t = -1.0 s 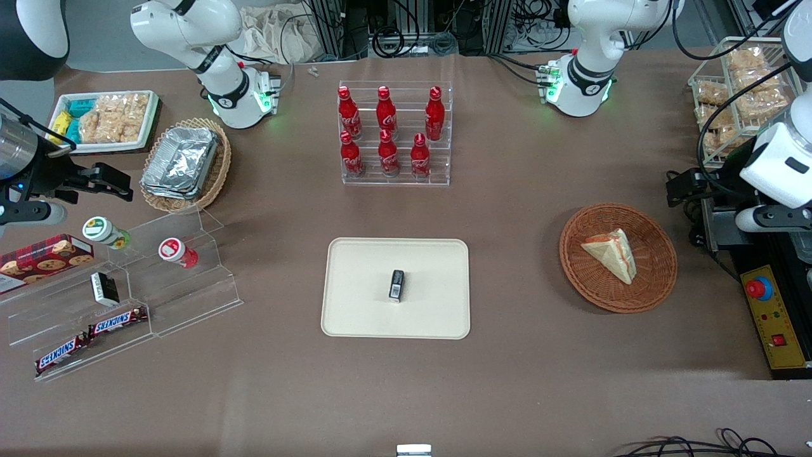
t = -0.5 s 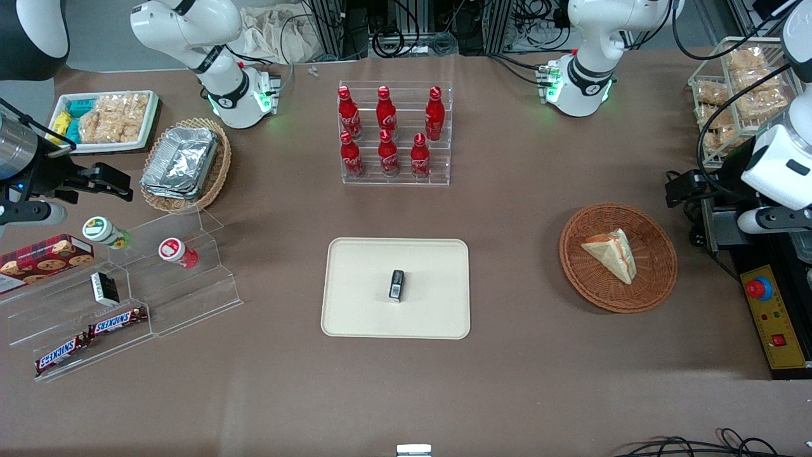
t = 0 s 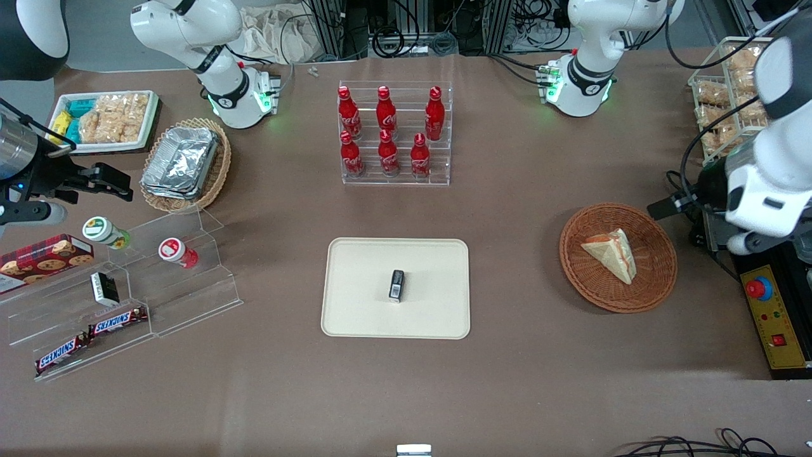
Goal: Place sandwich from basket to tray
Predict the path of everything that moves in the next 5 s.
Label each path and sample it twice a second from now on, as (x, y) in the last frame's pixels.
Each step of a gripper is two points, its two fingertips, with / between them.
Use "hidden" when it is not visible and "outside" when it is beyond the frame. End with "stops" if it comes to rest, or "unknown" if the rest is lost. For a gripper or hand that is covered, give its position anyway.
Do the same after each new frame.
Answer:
triangular sandwich: (612, 254) (612, 254) (612, 254) (612, 254) (612, 254) (615, 251) (625, 233) (531, 242) (459, 275) (454, 286) (454, 286)
gripper: (655, 221)/(697, 202) (617, 255)/(644, 232) (600, 261)/(623, 239) (612, 264)/(635, 241) (608, 262)/(631, 239) (608, 260)/(619, 249) (630, 228)/(638, 223) (522, 237)/(531, 236) (455, 268)/(463, 268) (448, 281)/(463, 282) (445, 285)/(483, 284)

